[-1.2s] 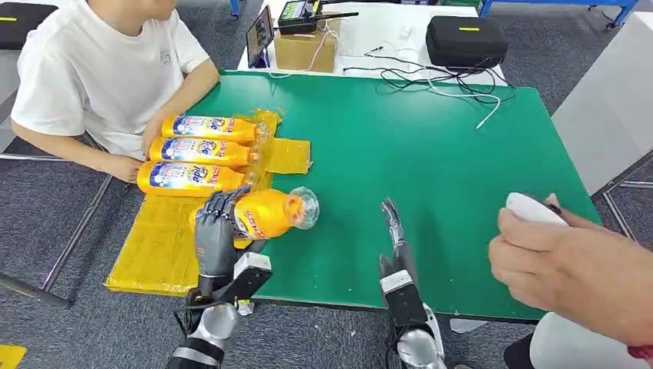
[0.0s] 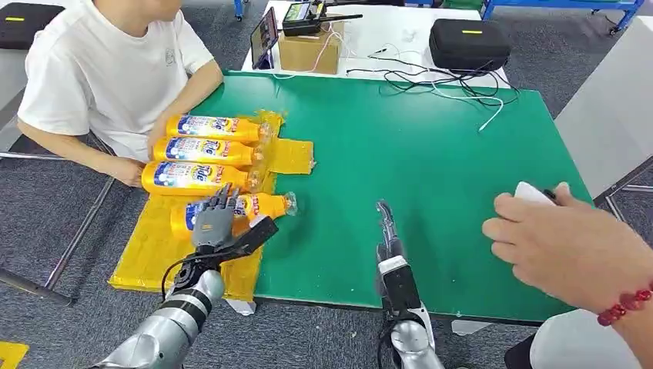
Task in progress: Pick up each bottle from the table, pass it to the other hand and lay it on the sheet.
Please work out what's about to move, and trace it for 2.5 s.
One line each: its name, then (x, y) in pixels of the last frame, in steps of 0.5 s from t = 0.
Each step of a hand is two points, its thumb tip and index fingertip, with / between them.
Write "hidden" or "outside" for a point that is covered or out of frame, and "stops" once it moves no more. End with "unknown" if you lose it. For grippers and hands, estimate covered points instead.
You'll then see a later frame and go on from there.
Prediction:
orange Tide detergent bottle: (231, 213) (243, 212) (250, 212) (239, 214) (195, 208) (183, 208)
left robot hand: (250, 223)/(238, 189) (258, 207)/(226, 172) (243, 198)/(220, 165) (260, 229)/(220, 195) (262, 234)/(195, 188) (300, 230)/(241, 177)
right robot hand: (380, 246)/(382, 201) (382, 251)/(392, 200) (388, 257)/(402, 200) (377, 291)/(391, 213) (360, 264)/(370, 207) (345, 249)/(381, 192)
seated person's left hand (as seen in image): (149, 167)/(146, 182) (141, 156)/(148, 167) (115, 123)/(131, 130) (185, 191)/(194, 212) (142, 180)/(143, 207) (138, 166)/(139, 179)
operator's hand with red bracelet: (562, 184)/(497, 201) (597, 208)/(557, 219) (647, 243)/(627, 252) (647, 173)/(623, 183) outside outside

